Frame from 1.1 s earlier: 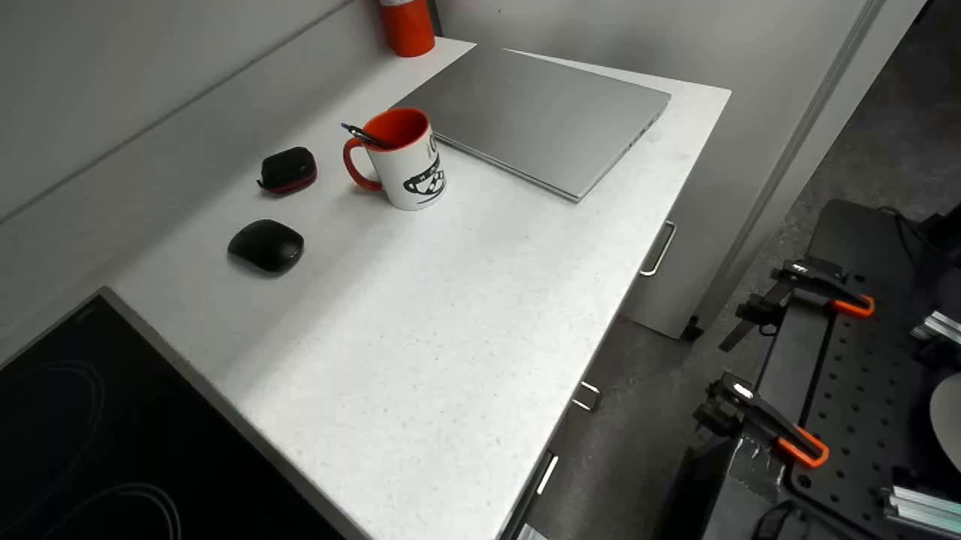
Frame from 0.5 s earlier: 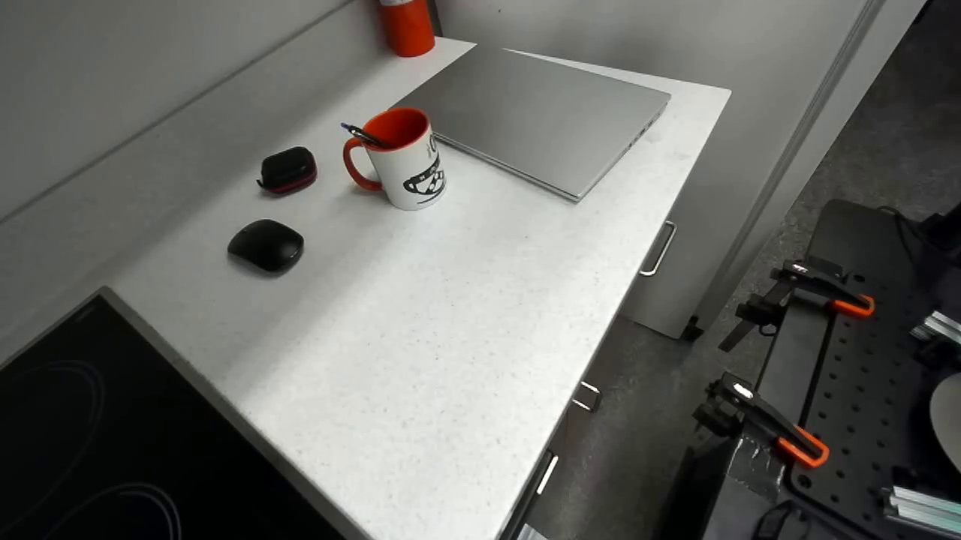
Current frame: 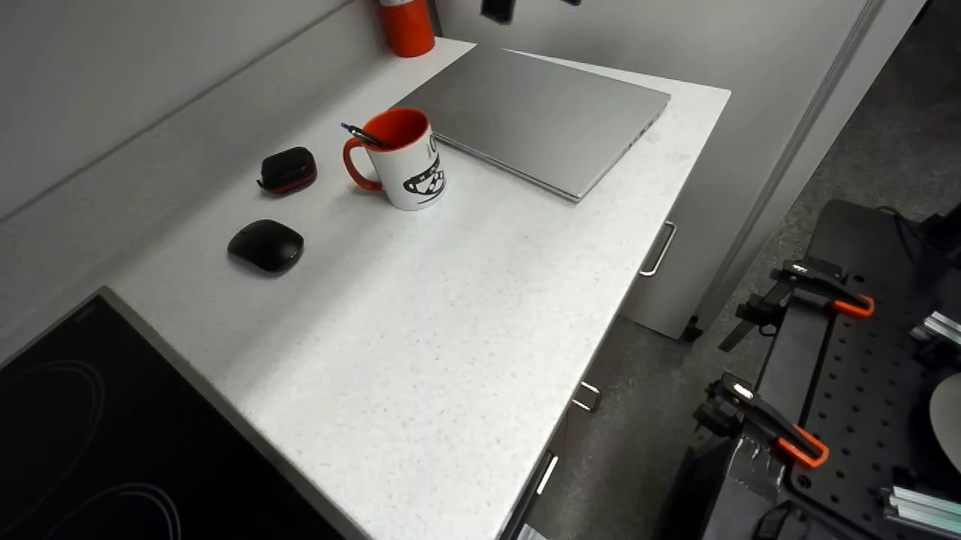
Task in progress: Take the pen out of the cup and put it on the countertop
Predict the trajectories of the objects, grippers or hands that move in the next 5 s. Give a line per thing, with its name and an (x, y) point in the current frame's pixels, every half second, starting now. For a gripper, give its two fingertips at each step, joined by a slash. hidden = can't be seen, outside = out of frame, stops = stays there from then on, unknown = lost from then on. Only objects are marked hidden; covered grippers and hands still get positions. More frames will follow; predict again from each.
gripper: outside/(500, 17) (471, 42)/(405, 69) (471, 35)/(404, 60) (452, 47)/(387, 76) (411, 74)/(348, 108) (397, 89)/(337, 121) (394, 91)/(334, 123) (381, 80)/(320, 112) (386, 99)/(329, 133) (363, 123)/(336, 141) (352, 116)/(345, 121)

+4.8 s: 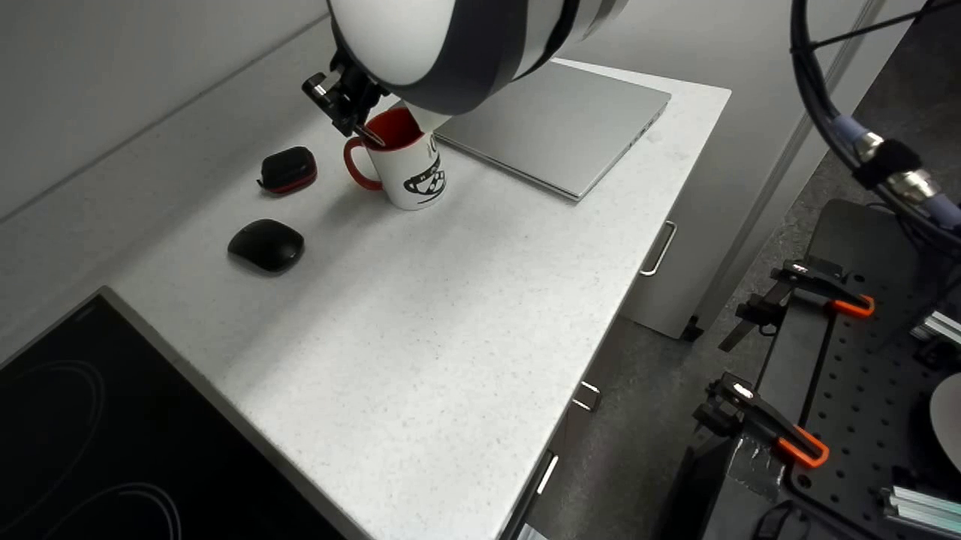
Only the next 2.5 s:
black pen: (384, 147) (385, 142) (365, 66) (348, 162) (418, 260) (432, 272)
gripper: (352, 123)/(342, 130) (356, 109)/(349, 113) (327, 5)/(319, 8) (292, 97)/(281, 101) (376, 228)/(369, 234) (388, 236)/(370, 253)

